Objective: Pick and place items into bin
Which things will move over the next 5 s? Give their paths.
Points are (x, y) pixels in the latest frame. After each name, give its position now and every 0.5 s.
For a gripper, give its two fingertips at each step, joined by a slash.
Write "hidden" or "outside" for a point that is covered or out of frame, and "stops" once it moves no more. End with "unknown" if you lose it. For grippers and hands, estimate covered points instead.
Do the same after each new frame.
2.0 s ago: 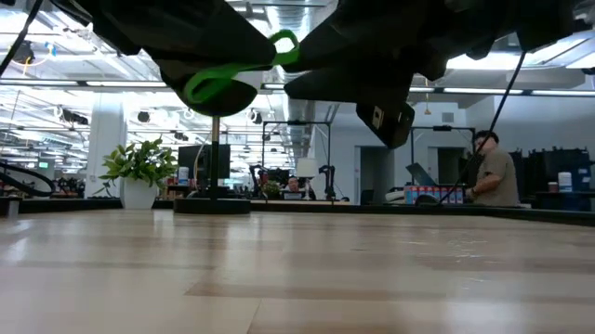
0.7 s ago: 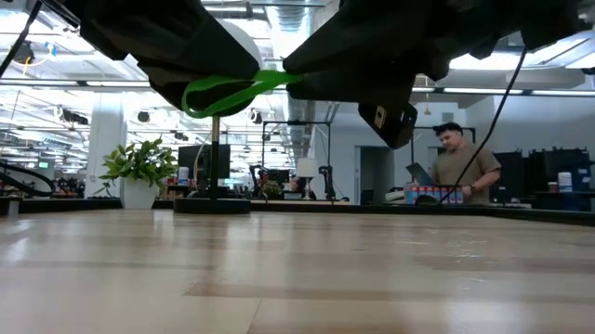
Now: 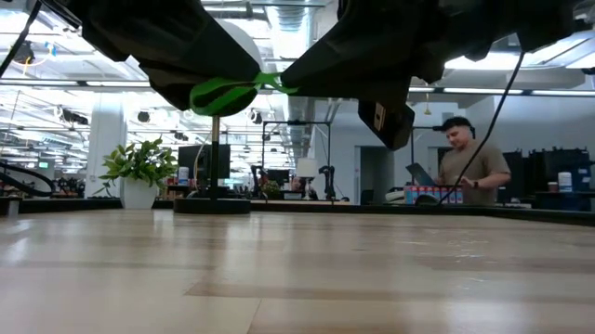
green strap: (239, 92) (277, 148) hidden hidden hidden hidden hidden hidden hidden hidden hidden
robot's left gripper: (257, 78)/(257, 78) (256, 98)/(252, 89) (241, 130)/(237, 122) (236, 138)/(231, 131) (232, 142)/(227, 136) (228, 144)/(222, 137) (227, 144)/(222, 137) (227, 145)/(221, 138) (175, 45)/(170, 31) outside outside
robot's right gripper: (284, 86)/(285, 87) (300, 119)/(300, 119) outside outside outside outside outside outside outside/(592, 1) outside outside

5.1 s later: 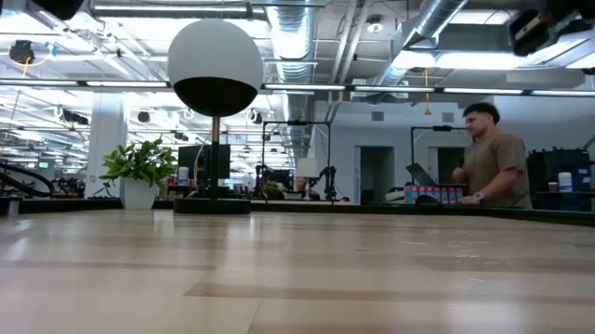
robot's left gripper: outside outside outside outside (92, 39)/(76, 28) stops
robot's right gripper: outside outside (517, 1)/(509, 8) (508, 28)/(501, 34) stops

